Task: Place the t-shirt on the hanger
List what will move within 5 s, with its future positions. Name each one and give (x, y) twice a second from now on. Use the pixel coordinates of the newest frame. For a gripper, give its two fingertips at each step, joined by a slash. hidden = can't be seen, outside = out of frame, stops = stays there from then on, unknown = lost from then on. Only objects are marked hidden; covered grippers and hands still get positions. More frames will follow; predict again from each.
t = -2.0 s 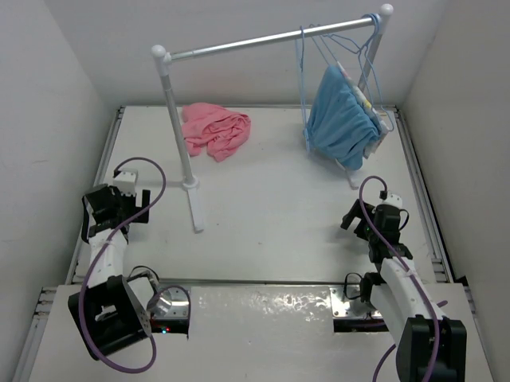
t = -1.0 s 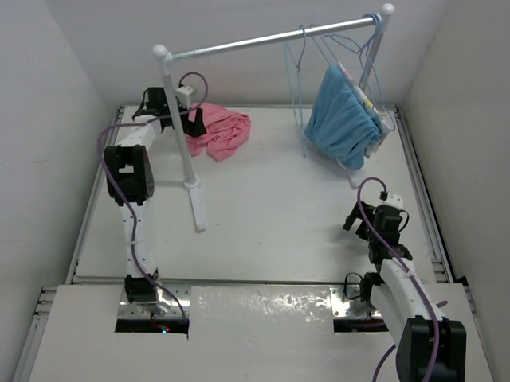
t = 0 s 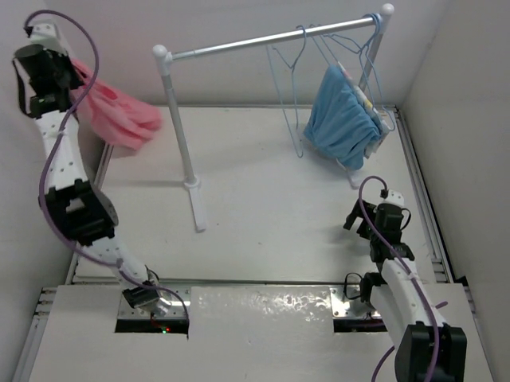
pink t-shirt: (114, 111) (108, 142) (209, 190) (280, 224) (280, 224) (280, 224) (278, 223) (275, 223) (275, 224) (275, 224) (273, 221)
blue wire hanger: (289, 92) (306, 93) (307, 90) (303, 87) (296, 87) (301, 87) (298, 88) stops
robot's left gripper: (74, 68)/(76, 68) (150, 113)/(152, 115) (238, 168)/(239, 169) (235, 188)/(245, 203) (222, 180)/(230, 191) (233, 198)/(234, 200) (231, 190)/(232, 191) (232, 181)/(233, 183) (234, 185)/(235, 187) (238, 185)/(238, 187) (235, 175)/(236, 177)
robot's right gripper: (348, 217)/(374, 226) (341, 200)/(367, 205) (338, 202)/(364, 204) (319, 206)/(338, 198) (267, 242)/(279, 228) (266, 234)/(280, 224) (250, 218)/(261, 211) (236, 196)/(250, 188) (238, 186)/(249, 181) (234, 179)/(246, 175) (250, 180)/(259, 179)

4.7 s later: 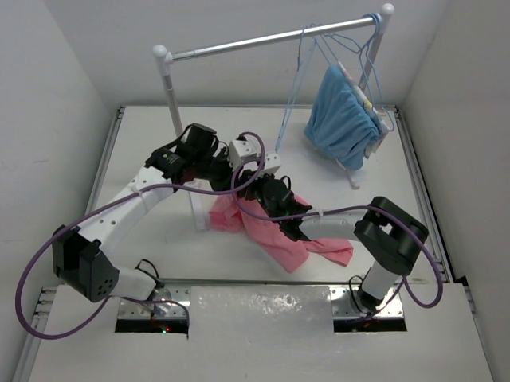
blue wire hanger: (296, 89) (298, 91) (302, 90) (303, 89) (301, 87) (300, 84) (302, 84) (305, 86) (306, 102) (306, 120) (307, 139)
robot's left gripper: (240, 185)/(241, 187) (230, 172)/(231, 174) (220, 171)/(221, 173) (232, 206)/(233, 208) (239, 194)/(242, 200) (239, 193)/(244, 201) (237, 197)/(243, 206) (235, 198)/(240, 208) (232, 193)/(239, 204) stops
robot's right gripper: (236, 175)/(249, 172) (257, 189)/(264, 188) (263, 215)/(264, 215) (283, 241)/(291, 235) (292, 224)/(304, 217) (285, 216)/(300, 206) (275, 196)/(290, 182) (297, 87)/(327, 70) (306, 91)/(317, 85) (316, 86)/(317, 85) (316, 119)/(317, 119)

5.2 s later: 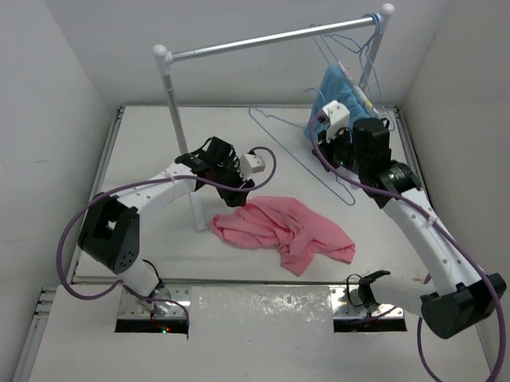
pink t-shirt: (282, 231) (282, 231) (282, 231) (282, 231) (281, 230) (281, 229) (280, 227) (279, 225) (278, 224) stops
blue wire hanger: (307, 145) (317, 185) (324, 212) (318, 219) (302, 223) (302, 215) (307, 203) (302, 206) (296, 209) stops
robot's left gripper: (239, 193)/(245, 204) (239, 205)/(243, 210) (238, 203)/(243, 210) (240, 207)/(243, 210) (242, 202)/(243, 203) (242, 201)/(242, 202) (246, 181)/(247, 182) (247, 174)/(248, 175) (252, 173)/(252, 175) (265, 184)/(265, 185) (256, 168)/(256, 170)
robot's right gripper: (315, 149)/(315, 149) (327, 184)/(328, 184) (328, 217)/(329, 217) (324, 226)/(324, 225) (308, 232)/(308, 231) (307, 213)/(308, 213) (316, 196)/(316, 195) (318, 190)/(318, 189) (303, 202)/(304, 202) stops

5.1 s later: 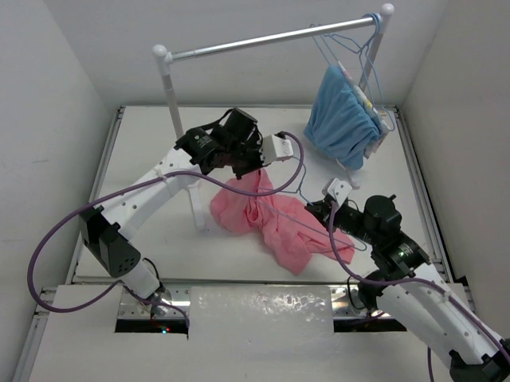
pink t-shirt: (279, 220) (283, 220) (284, 221) (281, 221) (279, 221) (277, 222) (277, 223) (277, 223) (276, 223) (274, 224) (267, 215)
blue wire hanger: (300, 209) (308, 209) (300, 205) (290, 208) (288, 215) (283, 214) (281, 214) (282, 214) (283, 210) (281, 203) (271, 167)
robot's left gripper: (257, 167)/(257, 169) (262, 168)/(262, 170) (268, 179)/(268, 181) (276, 185)/(276, 187) (277, 193)/(277, 196) (265, 180)/(268, 205) (237, 162)/(243, 191) (255, 181)/(255, 195) (263, 195)/(262, 200) (268, 202)/(268, 204) (259, 170)/(260, 172)
robot's right gripper: (305, 206)/(305, 205) (313, 205)/(314, 205) (304, 202)/(305, 201) (296, 202)/(296, 202) (294, 211)/(294, 210) (289, 213)/(289, 212) (286, 214)/(286, 214) (288, 215)/(288, 214) (288, 210)/(288, 210) (291, 203)/(291, 202) (298, 176)/(322, 166)

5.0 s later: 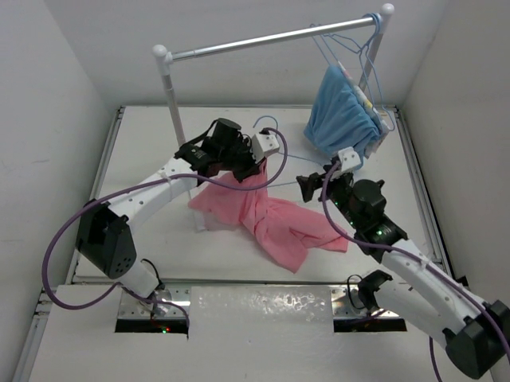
pink t-shirt: (267, 215) (266, 211) (264, 210) (264, 210) (263, 211) (263, 212) (263, 213) (266, 215) (278, 216) stops
blue wire hanger: (271, 168) (272, 160) (272, 160) (274, 161) (274, 163) (275, 166) (275, 166) (270, 169) (264, 188) (259, 195) (262, 197)
robot's left gripper: (259, 170)/(260, 172) (262, 161)/(263, 163) (263, 164)/(264, 166) (265, 165)/(266, 167) (266, 169)/(266, 171) (267, 176)/(267, 178) (269, 173)/(270, 175) (257, 173)/(258, 175) (245, 193)/(245, 195) (235, 189)/(235, 191) (237, 188)/(237, 190)
robot's right gripper: (299, 176)/(322, 166) (301, 191)/(311, 188) (264, 195)/(271, 193) (259, 199)/(266, 198) (276, 200)/(286, 196) (266, 198)/(278, 195) (252, 208)/(266, 207) (288, 207)/(288, 207) (324, 194)/(325, 194) (325, 199)/(325, 199) (328, 200)/(329, 200)

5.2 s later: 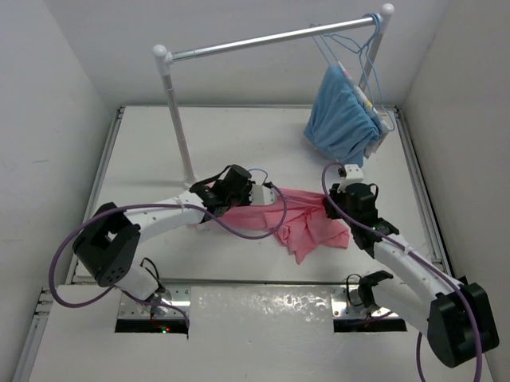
pink t-shirt: (279, 217) (279, 224) (276, 227) (267, 225) (277, 222) (288, 218) (309, 191) (332, 174) (339, 170) (334, 158) (328, 146)
blue wire hanger: (264, 197) (265, 204) (269, 207) (273, 202) (290, 201) (298, 190) (319, 158) (341, 142) (346, 137) (342, 120) (338, 104)
robot's left gripper: (235, 186)/(235, 188) (249, 195)/(249, 198) (253, 200)/(253, 202) (256, 193)/(256, 195) (250, 180)/(250, 187) (267, 165)/(267, 180) (268, 142)/(274, 160) (250, 138)/(260, 157) (258, 158)/(265, 176) (226, 168)/(234, 183) (229, 167)/(237, 181)
robot's right gripper: (325, 200)/(325, 200) (302, 186)/(321, 173) (276, 209)/(281, 197) (280, 198)/(281, 197) (302, 191)/(303, 191) (308, 190)/(308, 189) (325, 144)/(326, 143) (355, 112)/(356, 112) (334, 141)/(335, 141) (335, 87)/(336, 87) (331, 56)/(332, 56)

